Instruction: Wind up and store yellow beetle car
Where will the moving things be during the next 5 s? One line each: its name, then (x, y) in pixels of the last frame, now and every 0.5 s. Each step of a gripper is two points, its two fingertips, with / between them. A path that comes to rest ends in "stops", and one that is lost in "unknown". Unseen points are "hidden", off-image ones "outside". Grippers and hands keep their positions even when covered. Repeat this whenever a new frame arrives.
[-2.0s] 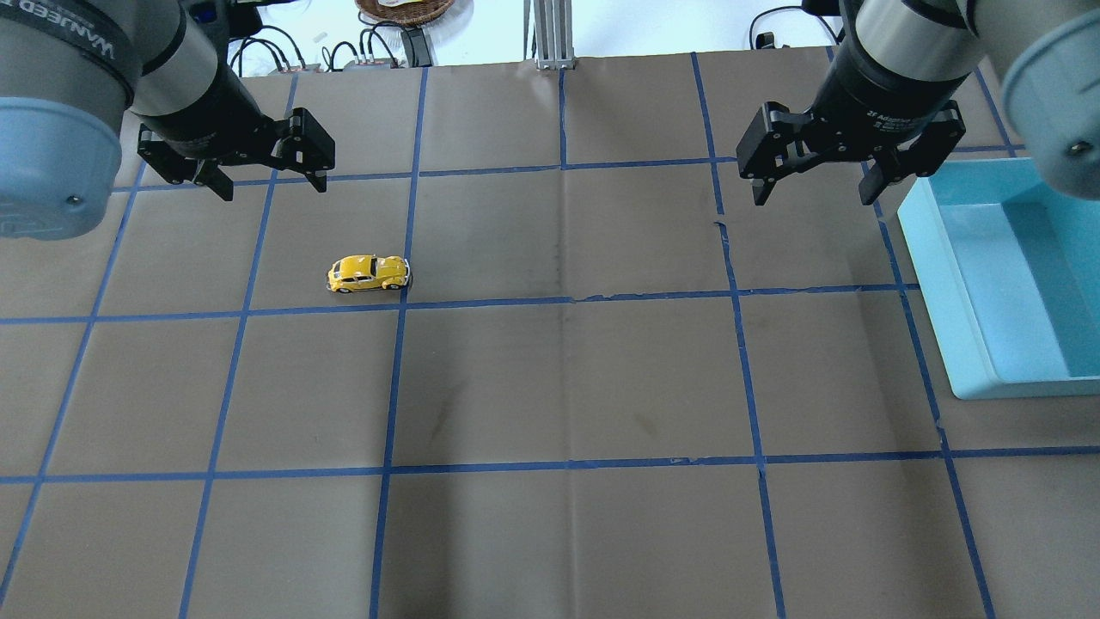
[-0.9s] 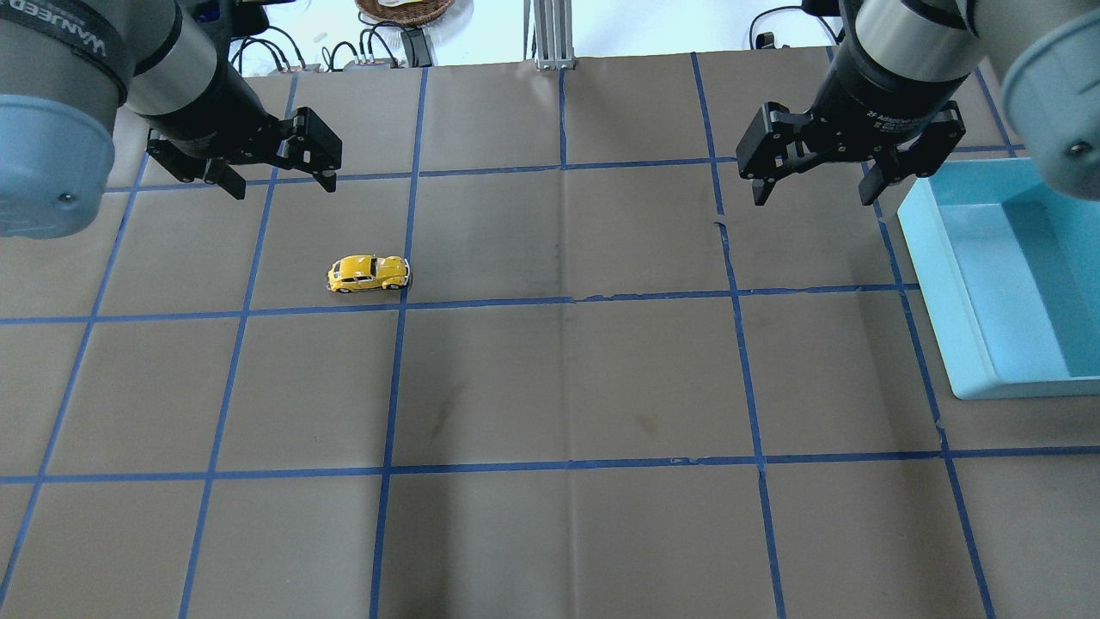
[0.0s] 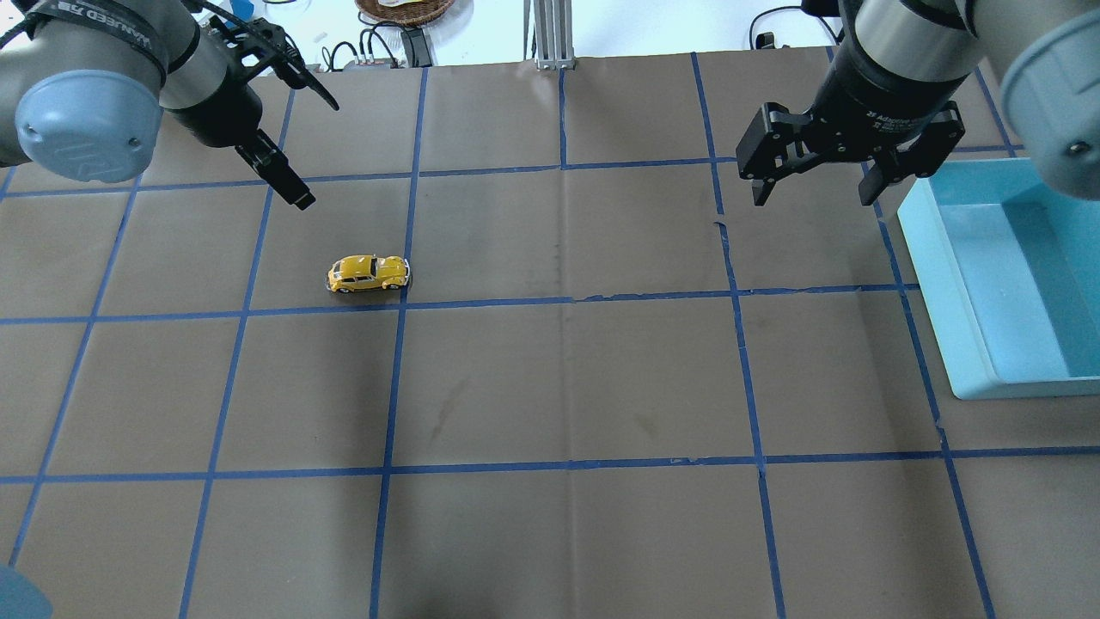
robot's left gripper: (272, 164)/(308, 206) (302, 187)/(316, 237) (306, 199)/(319, 248) (325, 209)/(334, 258) (342, 207)/(342, 257) (354, 228)/(352, 277) (366, 235)/(363, 283) (364, 243)/(360, 290) (363, 254)/(360, 299) (364, 268)/(363, 292) (362, 263)/(360, 287)
robot's right gripper: (761, 197)/(859, 197) (762, 197)/(860, 197) (763, 197)/(861, 197) (764, 197)/(861, 197) (764, 196)/(862, 196) (764, 196)/(862, 196) (764, 197)/(862, 197) (779, 195)/(879, 193) (789, 189)/(891, 186) (783, 181)/(884, 178) (773, 182)/(873, 180)

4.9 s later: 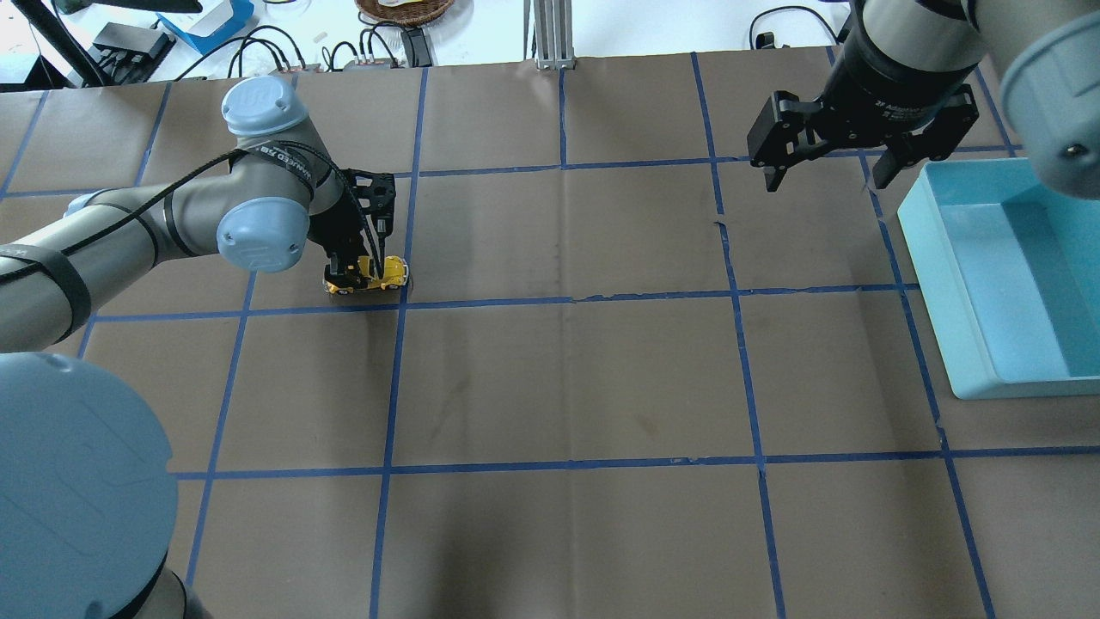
yellow beetle toy car: (368, 275) (368, 273) (368, 273) (364, 275) (358, 276) (349, 277) (336, 278) (323, 278) (310, 279) (296, 280) (284, 282)
robot's left gripper: (362, 264)/(361, 289) (363, 262)/(362, 287) (363, 263)/(361, 288) (360, 266)/(358, 290) (358, 266)/(356, 290) (343, 266)/(340, 291) (333, 268)/(331, 292) (321, 268)/(317, 293) (306, 269)/(302, 294) (293, 271)/(288, 295) (280, 273)/(275, 297)

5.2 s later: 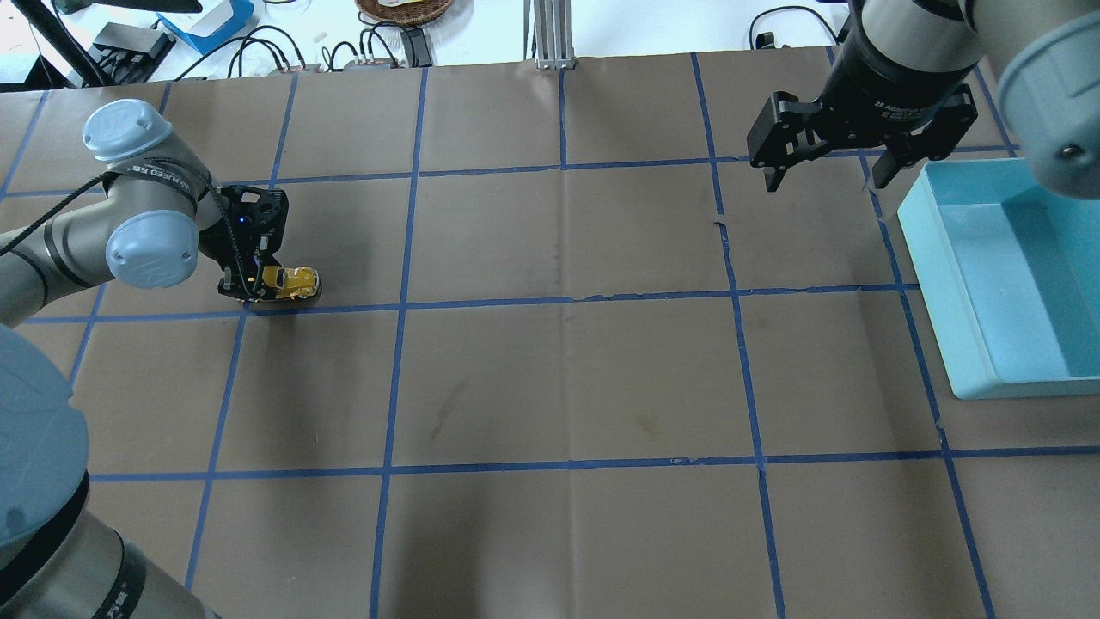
yellow beetle toy car: (278, 284) (304, 281) (385, 273) (484, 264) (622, 249) (760, 232) (833, 222) (856, 220) stops
robot's left gripper: (275, 275)/(271, 300) (266, 254)/(260, 302) (232, 223)/(236, 276) (214, 190)/(254, 232) (290, 179)/(351, 203) (284, 198)/(359, 203) (258, 228)/(340, 225) (234, 226)/(320, 226) stops
robot's right gripper: (774, 183)/(873, 180) (774, 182)/(873, 180) (774, 182)/(873, 180) (773, 182)/(872, 179) (774, 181)/(873, 179) (774, 182)/(873, 180) (776, 178)/(875, 176) (782, 170)/(876, 156) (815, 184)/(892, 151) (850, 212)/(891, 155) (888, 255)/(892, 193)

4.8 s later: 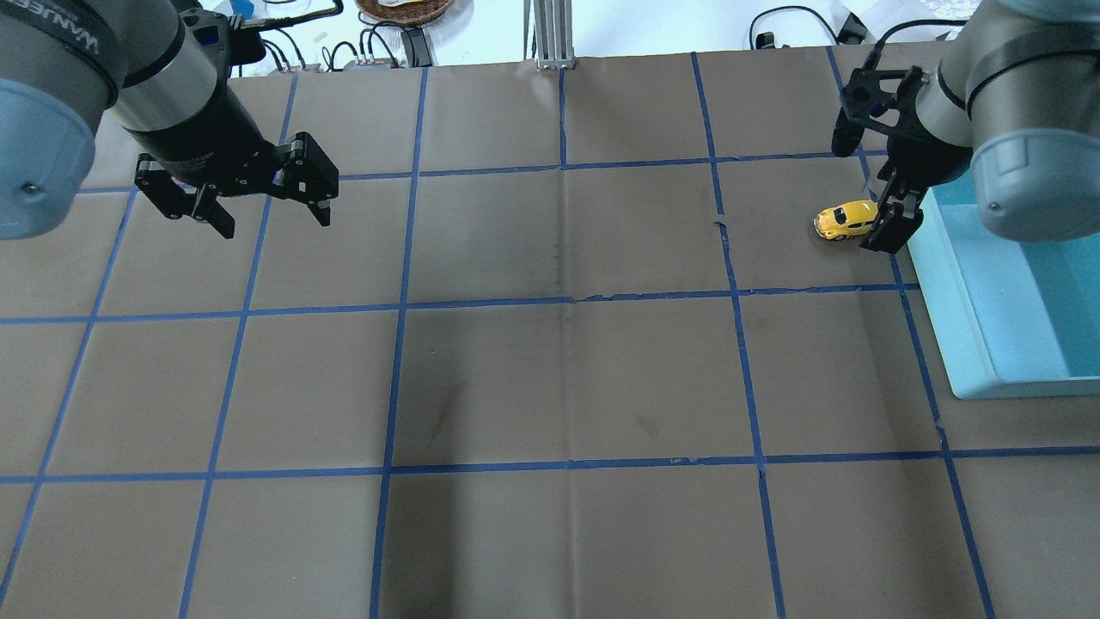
yellow beetle toy car: (856, 220) (856, 220) (856, 220) (856, 220) (856, 220) (856, 220) (856, 220) (858, 222) (866, 214) (885, 189) (920, 161)
robot's right gripper: (869, 243)/(886, 180) (906, 258)/(897, 199) (897, 235)/(882, 183) (886, 230)/(869, 183) (873, 246)/(858, 199) (870, 246)/(856, 197) (862, 245)/(850, 200) (857, 243)/(848, 208) (863, 232)/(855, 206) (881, 209)/(874, 181) (907, 178)/(900, 148)

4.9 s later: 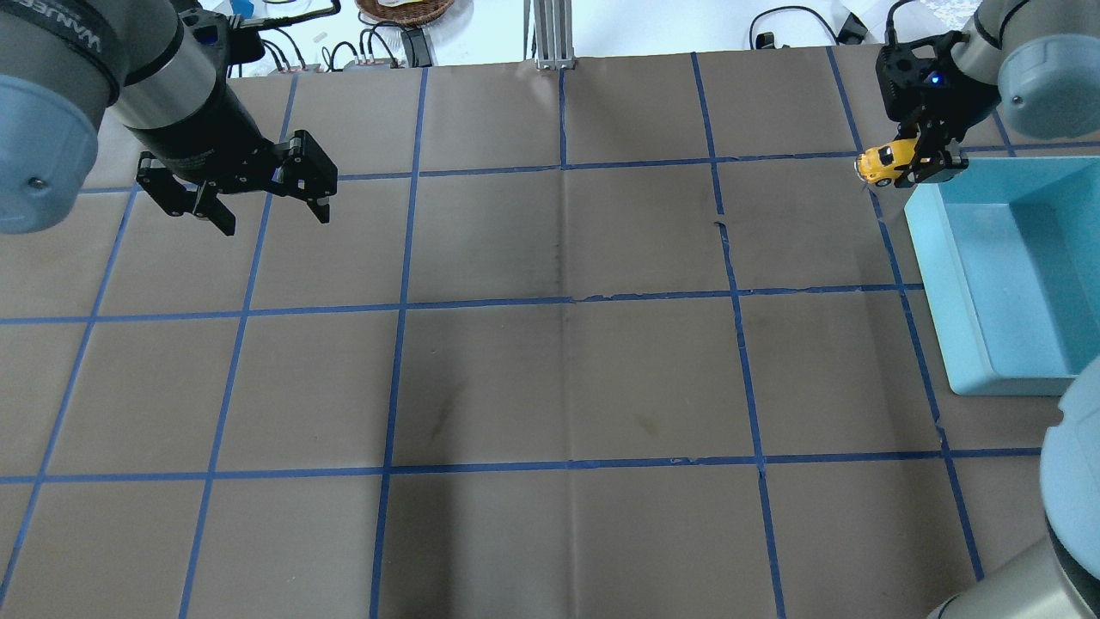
yellow beetle toy car: (907, 162) (995, 159) (1048, 187) (1051, 233) (1033, 258) (1018, 271) (1007, 277) stops
robot's left gripper: (239, 231)/(324, 219) (239, 231)/(325, 219) (238, 232)/(324, 220) (238, 232)/(324, 220) (238, 231)/(324, 219) (238, 230)/(324, 218) (238, 229)/(324, 217) (232, 228)/(319, 216) (226, 229)/(315, 218) (215, 239)/(307, 225) (215, 237)/(307, 224)
robot's right gripper: (902, 182)/(895, 153) (979, 165)/(974, 135) (1058, 203)/(1054, 175) (1041, 254)/(1038, 227) (1022, 275)/(1020, 248) (1018, 283)/(1016, 253) (1041, 277)/(1039, 226) (1058, 225)/(1067, 166) (993, 159)/(1018, 99) (878, 138)/(927, 91) (749, 140)/(822, 115)

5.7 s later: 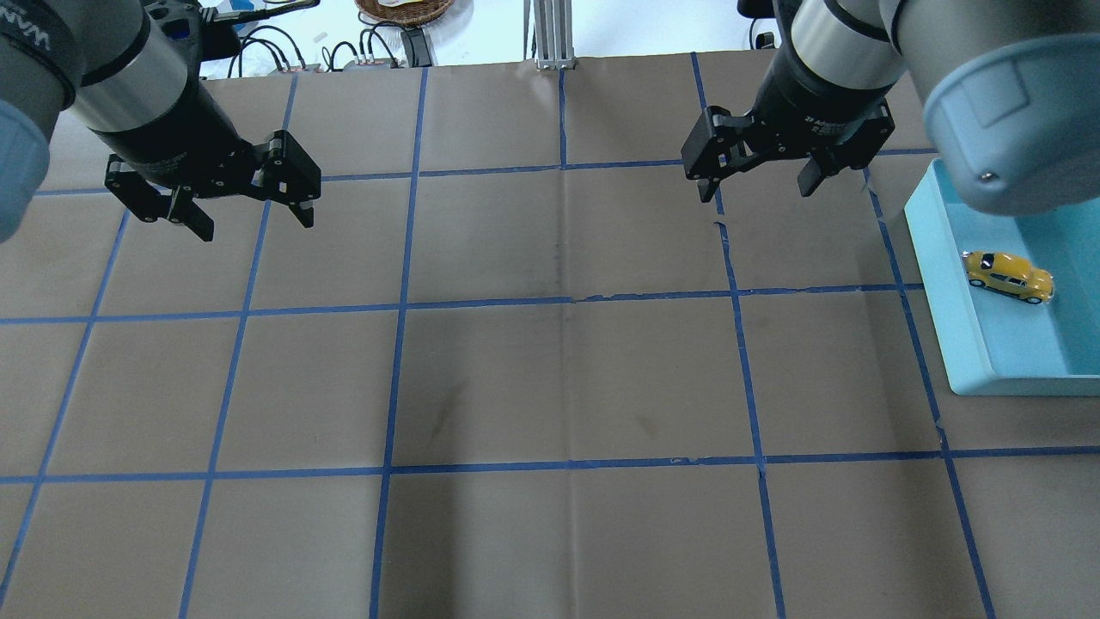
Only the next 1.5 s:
robot's right gripper: (707, 192)/(799, 187) (738, 230)/(832, 225) (750, 225)/(846, 221) (764, 225)/(860, 219)

